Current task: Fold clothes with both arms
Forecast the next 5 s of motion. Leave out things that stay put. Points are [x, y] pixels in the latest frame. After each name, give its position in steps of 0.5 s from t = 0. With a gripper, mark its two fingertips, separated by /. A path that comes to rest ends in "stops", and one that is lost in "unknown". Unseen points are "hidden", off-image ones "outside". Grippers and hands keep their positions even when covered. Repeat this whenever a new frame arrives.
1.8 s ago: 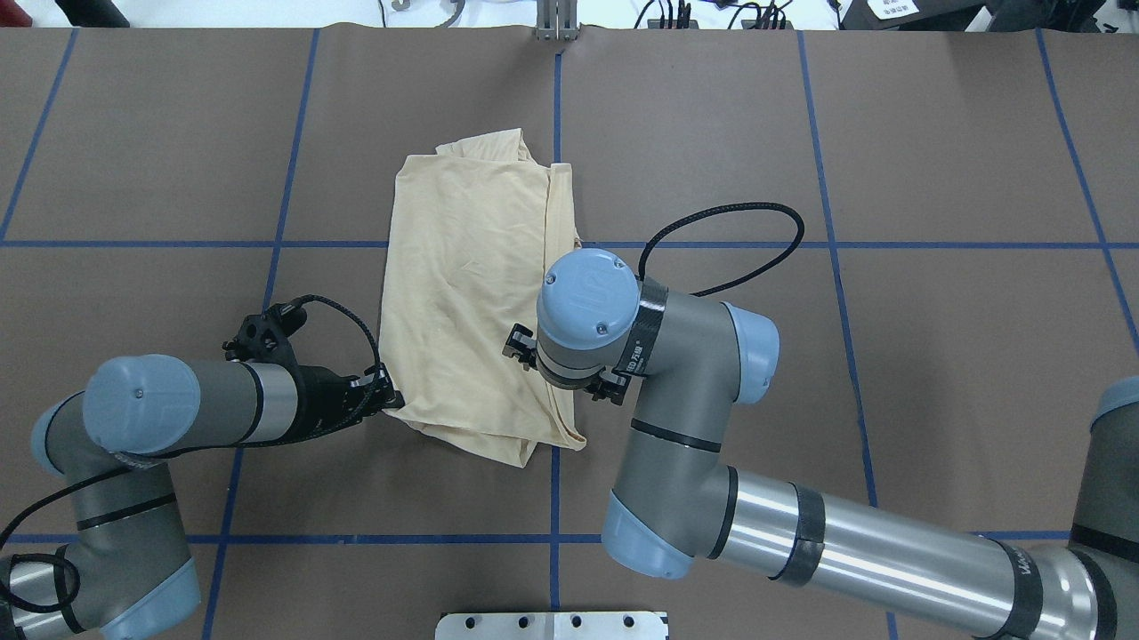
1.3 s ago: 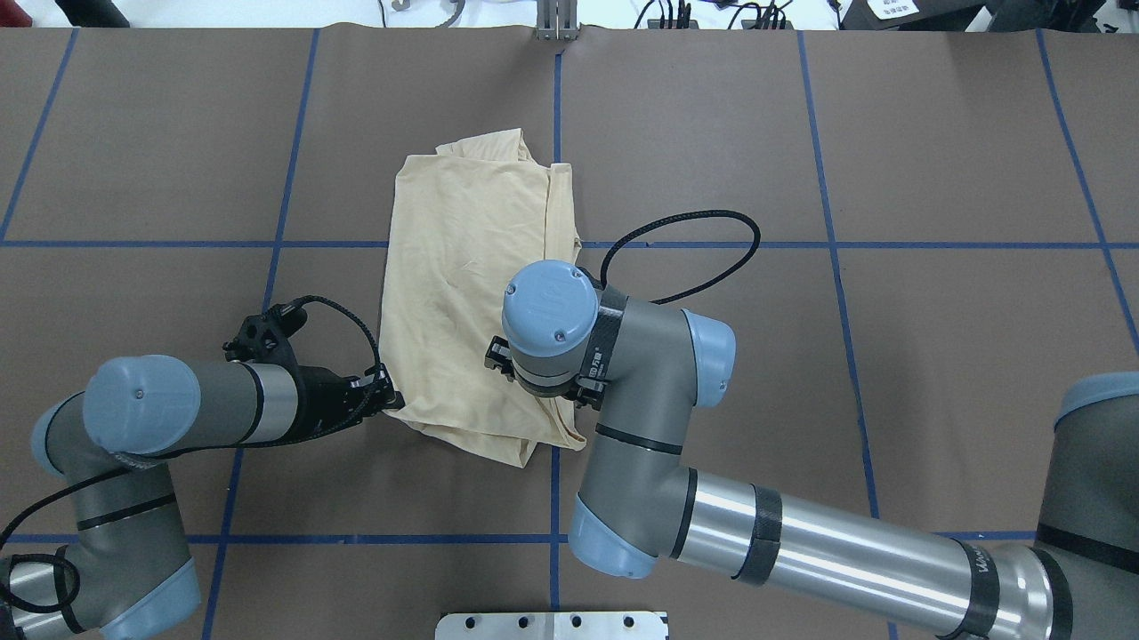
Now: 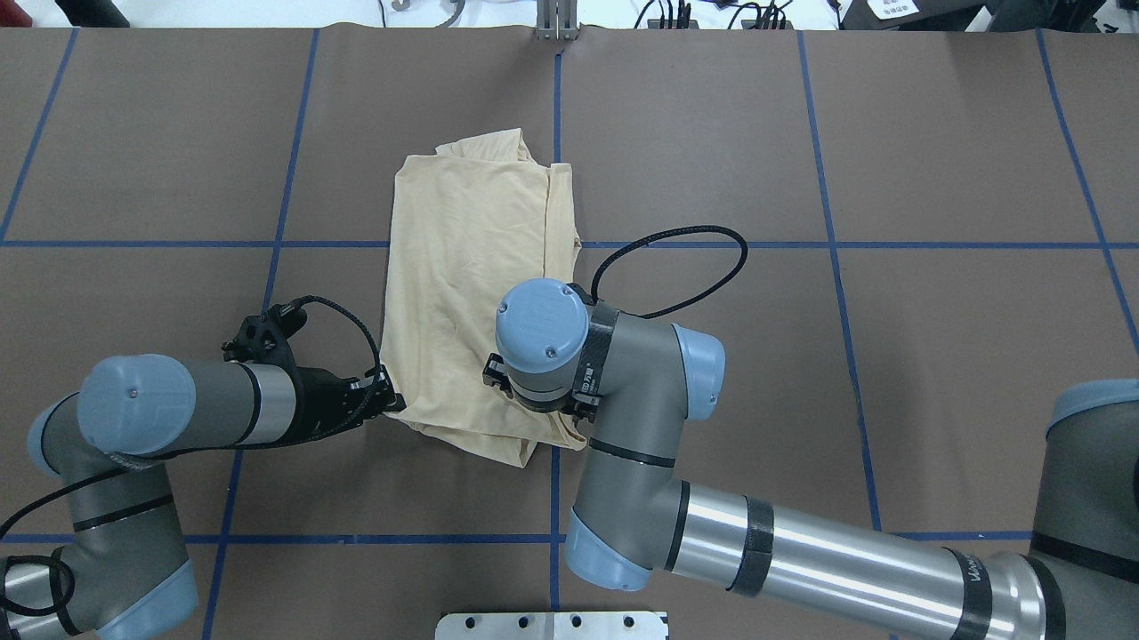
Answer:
cream shirt: [482, 295] [482, 295] [482, 295] [482, 295] [482, 294] [482, 293] [491, 311] [504, 341] [514, 373] [516, 347] [514, 315]
robot's left gripper: [401, 402]/[402, 401] [402, 402]/[403, 401] [403, 402]/[405, 401] [403, 402]/[405, 401] [403, 402]/[404, 401] [406, 402]/[407, 401] [414, 412]/[415, 411] [438, 467]/[440, 466] [458, 510]/[460, 510] [465, 454]/[467, 453] [465, 359]/[467, 358]
robot's right gripper: [516, 391]/[576, 413] [519, 394]/[579, 415] [522, 395]/[571, 413] [530, 398]/[560, 411] [537, 399]/[546, 403] [542, 398]/[546, 400] [558, 407]/[562, 409] [586, 443]/[590, 445] [592, 463]/[597, 465] [607, 376]/[612, 377] [573, 311]/[578, 312]

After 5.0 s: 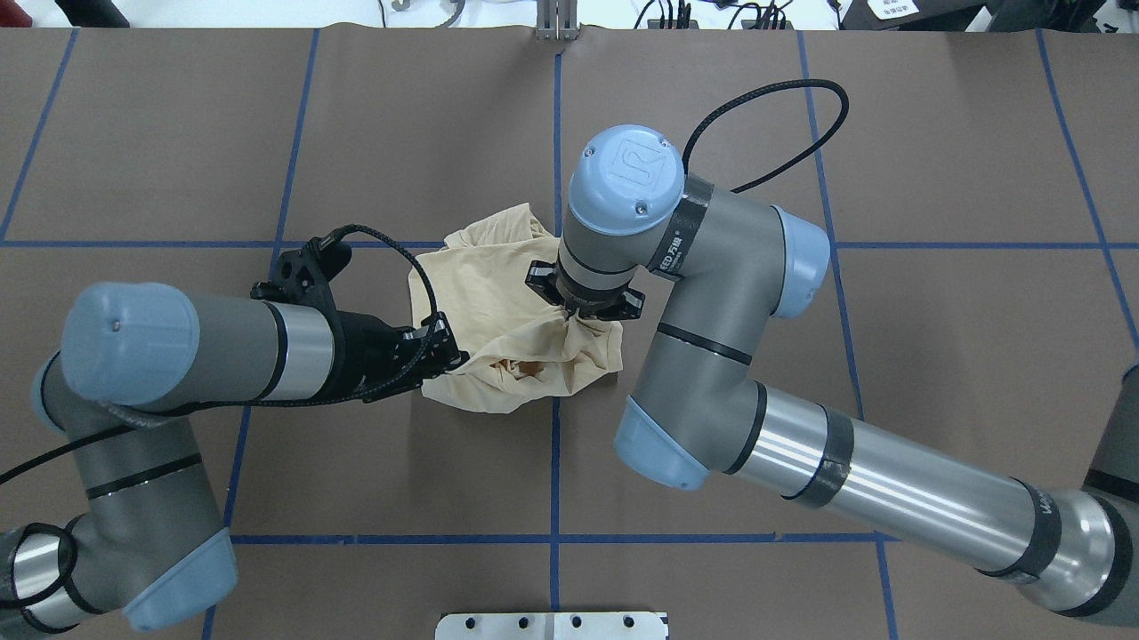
cream shirt: [514, 316] [514, 306] [513, 295] stops
robot's left gripper: [465, 368]/[467, 367] [435, 285]/[436, 283] [432, 263]/[434, 261] [429, 256]/[431, 254] [426, 254]/[428, 253] [423, 251]/[426, 249] [414, 256]/[440, 235] [356, 231]/[406, 189] [280, 210]/[334, 174] [242, 209]/[297, 178] [231, 216]/[286, 185]
robot's right gripper: [577, 315]/[581, 317] [567, 284]/[571, 285] [559, 251]/[563, 252] [558, 238]/[562, 239] [561, 238]/[565, 239] [556, 235]/[563, 237] [528, 212]/[574, 229] [510, 198]/[574, 220] [479, 281]/[546, 288] [471, 318]/[536, 313] [461, 289]/[524, 280]

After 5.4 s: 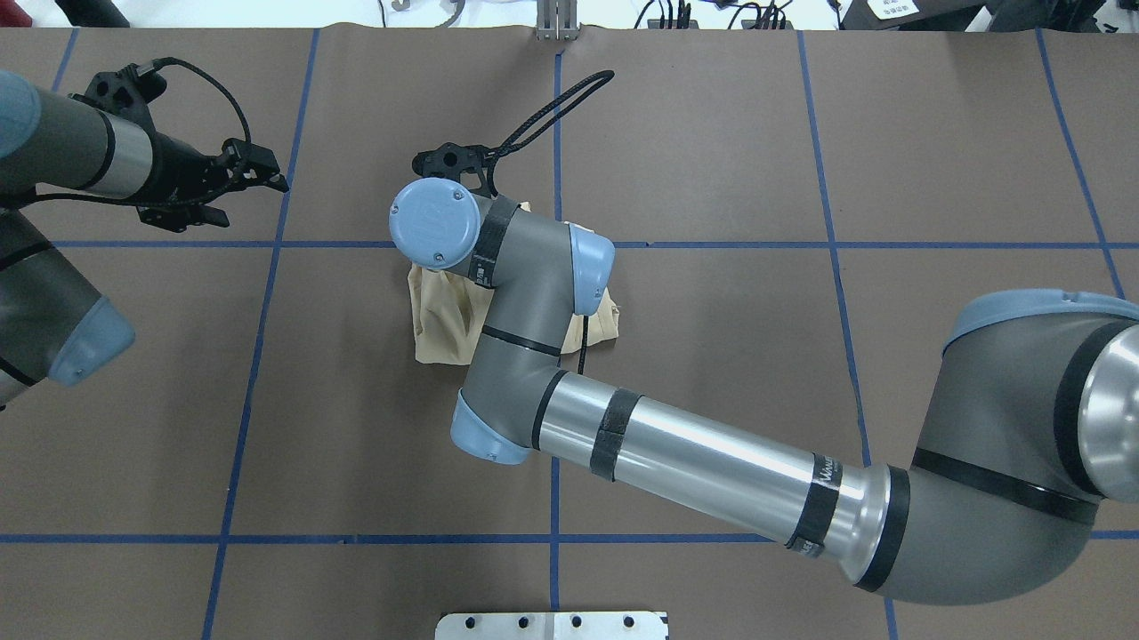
robot's left gripper: [229, 218]/[284, 186] [226, 219]/[281, 188] [215, 209]/[271, 179] [210, 206]/[265, 176] [207, 204]/[263, 174] [206, 204]/[262, 174] [206, 205]/[261, 174] [205, 205]/[261, 175] [199, 202]/[255, 172] stops
robot's right gripper: [454, 253]/[515, 244] [451, 202]/[513, 193] [429, 186]/[495, 177] [443, 256]/[509, 256] [463, 285]/[526, 288] [474, 266]/[536, 268] [480, 224]/[541, 223] [499, 196]/[560, 193] [471, 187]/[534, 185] [447, 227]/[512, 223] [457, 231]/[519, 226]

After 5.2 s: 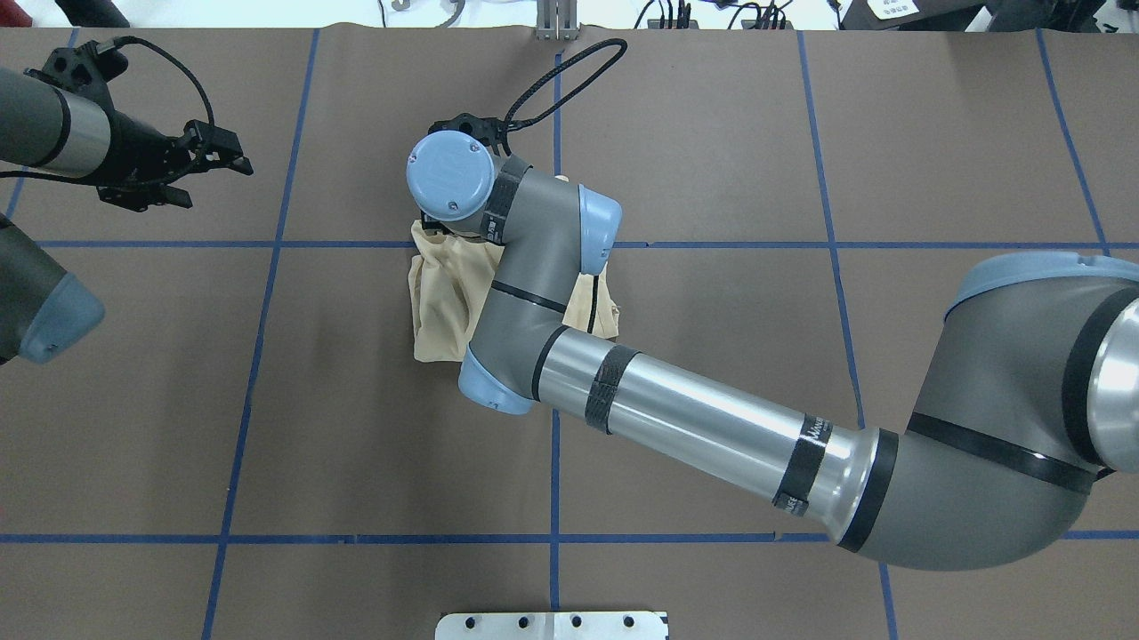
robot's left gripper: [192, 198]/[248, 169] [192, 198]/[248, 169] [192, 199]/[248, 170] [178, 183]/[235, 156] [143, 151]/[201, 123] [120, 114]/[174, 87] [77, 140]/[131, 119] [27, 148]/[88, 150] outside outside outside
robot's right gripper: [460, 229]/[520, 224] [462, 221]/[522, 216] [469, 212]/[528, 207] [489, 162]/[552, 158] [607, 102]/[676, 95] [763, 88]/[832, 84] [930, 105]/[1000, 104] [1083, 150]/outside outside outside outside

